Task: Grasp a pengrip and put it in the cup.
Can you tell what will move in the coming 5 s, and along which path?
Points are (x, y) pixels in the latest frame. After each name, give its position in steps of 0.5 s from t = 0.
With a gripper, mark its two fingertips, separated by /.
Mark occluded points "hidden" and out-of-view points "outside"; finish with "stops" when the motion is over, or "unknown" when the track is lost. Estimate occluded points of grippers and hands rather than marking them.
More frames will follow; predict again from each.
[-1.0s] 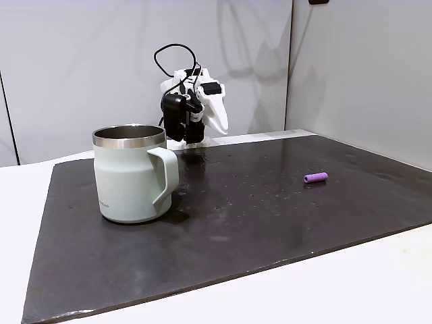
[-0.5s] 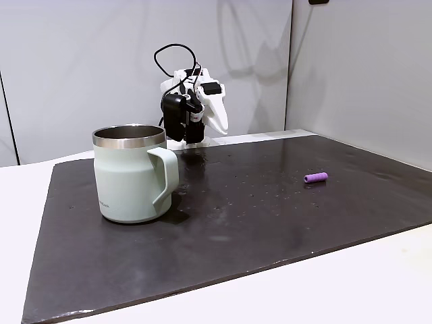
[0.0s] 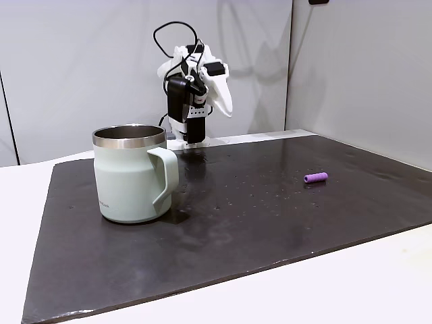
purple pen grip: (316, 178) (316, 178) (316, 178) (316, 178) (316, 178) (315, 177) (313, 176) (326, 127) (298, 85) (237, 52) (156, 61)
white robot gripper: (230, 117)/(228, 115) (259, 97)/(256, 98) (282, 111)/(276, 113) (305, 136)/(295, 137) (317, 175)/(302, 170) (323, 184)/(308, 179) (316, 180)/(307, 178) (326, 129)/(320, 130) (297, 87)/(293, 88) (234, 53)/(234, 56) (153, 63)/(155, 65)

